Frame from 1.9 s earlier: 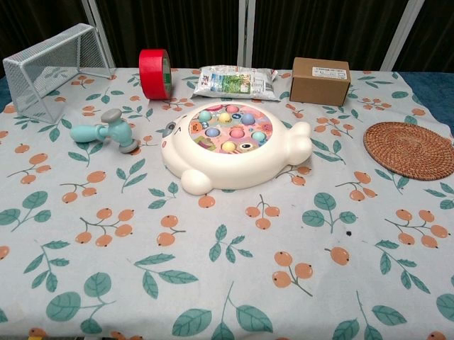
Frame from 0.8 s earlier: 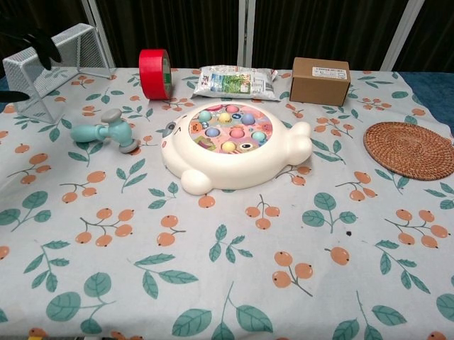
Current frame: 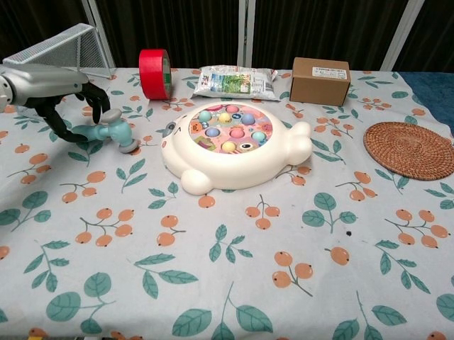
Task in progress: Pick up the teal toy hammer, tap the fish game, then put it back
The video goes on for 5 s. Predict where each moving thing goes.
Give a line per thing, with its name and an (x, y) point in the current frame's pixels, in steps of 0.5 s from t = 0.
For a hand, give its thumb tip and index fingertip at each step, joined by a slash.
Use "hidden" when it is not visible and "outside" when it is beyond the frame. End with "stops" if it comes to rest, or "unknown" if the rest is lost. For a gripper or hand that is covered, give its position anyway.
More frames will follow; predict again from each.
teal toy hammer: (106, 132) (106, 132) (106, 132) (106, 132) (107, 132) (101, 128) (103, 104) (135, 86) (174, 86) (183, 90) (181, 87)
five-fingered robot hand: (87, 140)/(96, 123) (103, 140)/(112, 120) (105, 140)/(113, 121) (109, 140)/(115, 122) (112, 140)/(116, 124) (108, 133)/(112, 119) (110, 110)/(114, 94) (144, 92)/(148, 76) (185, 93)/(189, 77) (194, 97)/(198, 81) (192, 94)/(196, 78)

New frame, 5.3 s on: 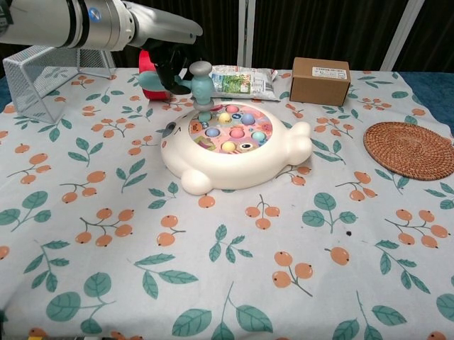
teal toy hammer: (179, 84) (179, 87) (187, 98) (190, 99) (160, 97) (116, 114) (107, 133) (106, 139) (107, 137) stops
five-fingered robot hand: (190, 91)/(194, 75) (191, 94)/(195, 78) (198, 105)/(204, 88) (201, 106)/(209, 89) (171, 103)/(177, 87) (127, 119)/(131, 104) (115, 140)/(120, 124) (111, 146)/(118, 128) (107, 138)/(118, 112) (95, 122)/(114, 79) outside

